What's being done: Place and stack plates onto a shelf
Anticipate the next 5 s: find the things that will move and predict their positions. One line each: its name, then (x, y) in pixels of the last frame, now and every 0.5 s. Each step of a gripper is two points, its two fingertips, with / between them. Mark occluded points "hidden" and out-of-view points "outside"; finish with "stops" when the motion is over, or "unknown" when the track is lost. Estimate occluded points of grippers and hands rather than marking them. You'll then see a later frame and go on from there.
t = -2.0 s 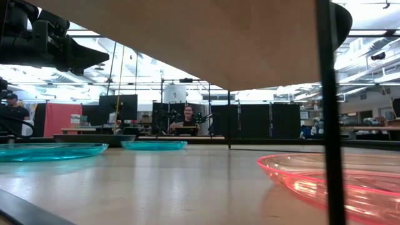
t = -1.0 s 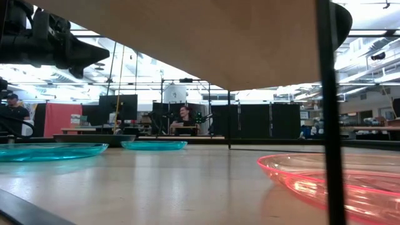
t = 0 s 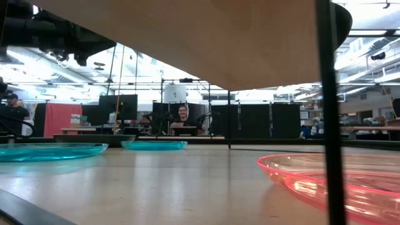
translucent teal plate: (154, 145) (154, 145) (154, 145) (155, 145) (156, 145) (154, 143) (148, 144) (161, 133) (172, 91) (179, 65) hidden
left gripper: (116, 44)/(115, 43) (126, 77)/(122, 76) (136, 110)/(130, 109) (128, 142)/(118, 137) (128, 148)/(120, 143) (127, 149)/(130, 144) (133, 148)/(135, 144) (150, 126)/(152, 124) (162, 82)/(164, 80) (169, 55)/(171, 53) outside

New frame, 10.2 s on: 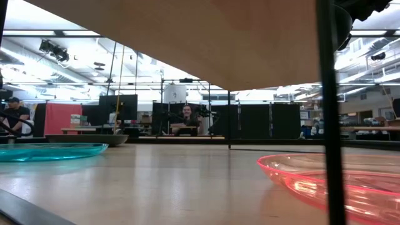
dark gray plate: (88, 140) (88, 140) (88, 140) (88, 140) (88, 140) (88, 140) (86, 139) (116, 114) (159, 62) hidden hidden
left gripper: outside outside (110, 87)/(113, 85) (80, 126)/(85, 124) (92, 136)/(95, 133) (91, 145)/(93, 140) (93, 143)/(94, 139) (121, 106)/(123, 104) (161, 49)/(162, 47) outside outside

